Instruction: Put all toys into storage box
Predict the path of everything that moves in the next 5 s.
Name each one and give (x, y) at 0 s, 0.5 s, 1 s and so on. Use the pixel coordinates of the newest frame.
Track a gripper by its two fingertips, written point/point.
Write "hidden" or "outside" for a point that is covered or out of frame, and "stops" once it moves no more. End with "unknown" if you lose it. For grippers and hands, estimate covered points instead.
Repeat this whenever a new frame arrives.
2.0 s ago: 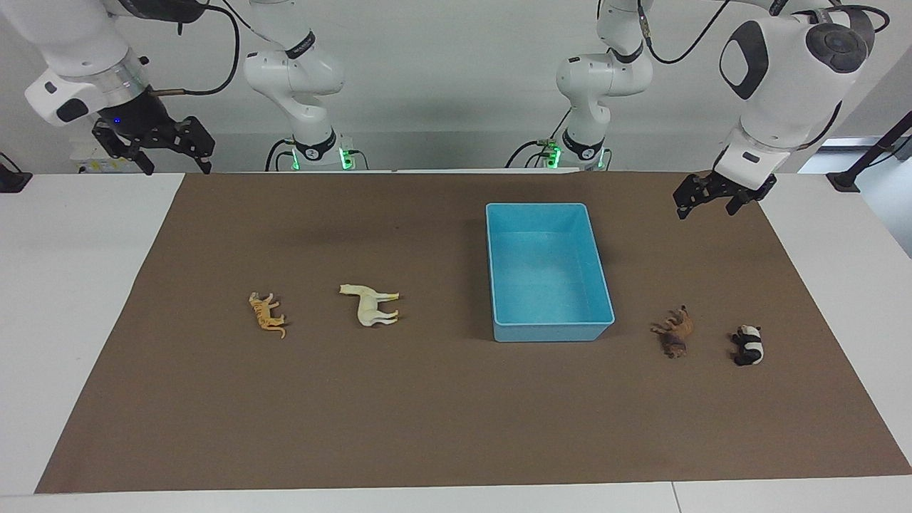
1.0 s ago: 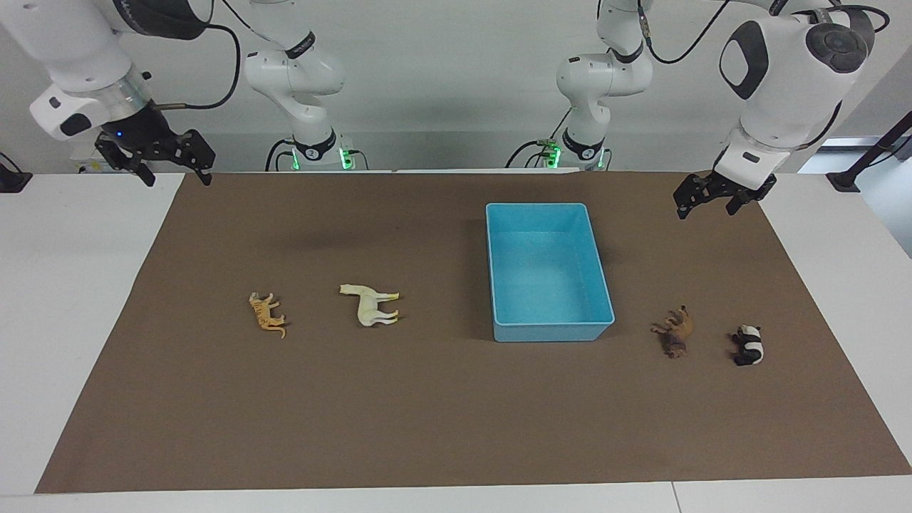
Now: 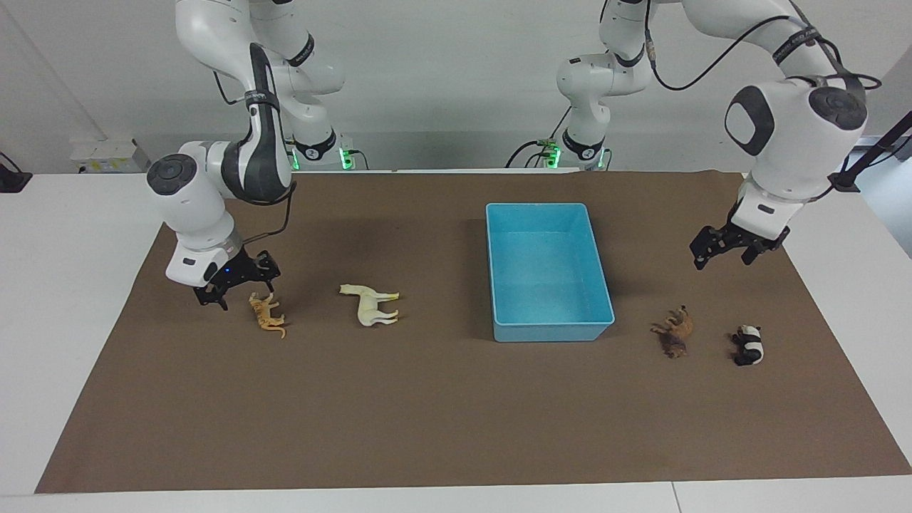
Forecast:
orange toy tiger: (266, 313) (266, 313) (266, 314) (266, 315) (266, 317) (225, 293) (203, 244) (202, 230) (221, 231) (325, 216) (445, 196)
brown toy lion: (675, 331) (675, 331) (675, 331) (675, 331) (675, 331) (676, 329) (668, 315) (618, 246) (550, 274) stops
robot's left gripper: (702, 265)/(746, 259) (689, 313)/(731, 308) (683, 318)/(725, 314) (678, 340)/(719, 336) (669, 350)/(708, 347) (664, 348)/(693, 346) (662, 336)/(679, 333) (617, 269)/(634, 262) (548, 272)/(571, 260) (577, 282)/(610, 267) (675, 303)/(719, 301)
robot's right gripper: (226, 307)/(269, 290) (232, 316)/(273, 297) (240, 329)/(278, 311) (248, 327)/(274, 316) (258, 323)/(272, 317) (216, 313)/(233, 307) (192, 247)/(212, 243) (193, 232)/(212, 228) (211, 232)/(230, 228) (316, 212)/(334, 211) (435, 199)/(453, 198)

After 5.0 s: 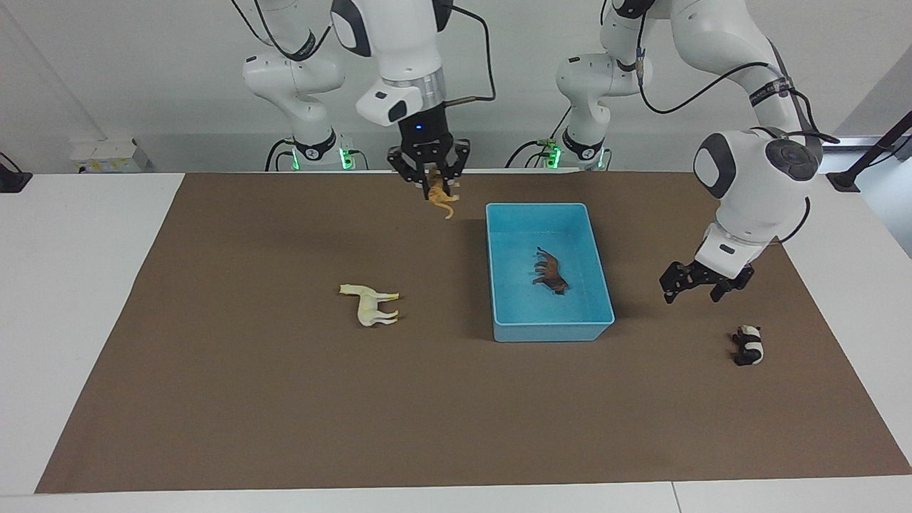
orange toy tiger: (440, 194) (535, 243) (553, 277) (566, 295) (566, 295) (566, 295) (566, 295) (566, 295) (539, 294) stops
cream toy horse: (370, 304) (370, 304) (370, 304) (370, 304) (370, 304) (370, 304) (370, 305) (368, 308) (368, 306) (398, 264) (523, 219)
black and white toy panda: (748, 345) (748, 345) (748, 345) (748, 345) (746, 345) (731, 343) (682, 321) (590, 269) (580, 287) stops
robot's left gripper: (673, 301)/(715, 299) (722, 346)/(769, 349) (741, 353)/(786, 354) (729, 355)/(772, 356) (735, 352)/(774, 352) (738, 351)/(756, 351) (669, 331)/(686, 327) (581, 276)/(597, 270) (581, 274)/(615, 261) (618, 245)/(656, 235) (660, 201)/(707, 199)
robot's right gripper: (429, 198)/(446, 197) (523, 249)/(539, 246) (537, 259)/(564, 257) (465, 253)/(510, 259) (370, 306)/(415, 310) (341, 309)/(382, 312) (341, 308)/(381, 308) (347, 313)/(375, 312) (355, 314)/(372, 313) (384, 266)/(404, 267) (525, 222)/(546, 219)

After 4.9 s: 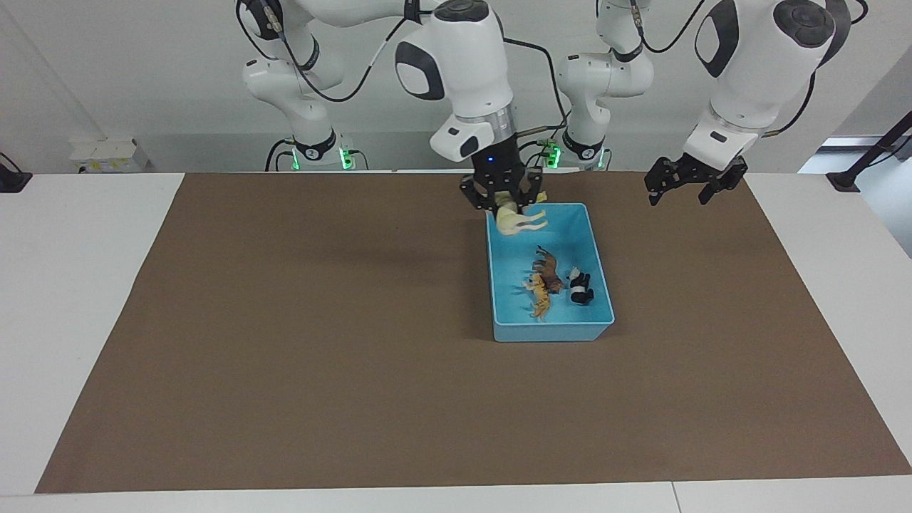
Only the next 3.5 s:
cream toy horse: (514, 215) (560, 237) (565, 265) stops
robot's right gripper: (505, 223)/(525, 221) (557, 235)/(579, 231) (528, 232)/(573, 230) (384, 255)/(436, 258) (230, 270)/(286, 270) (162, 223)/(219, 220) (144, 182)/(198, 179) (137, 177)/(192, 175)

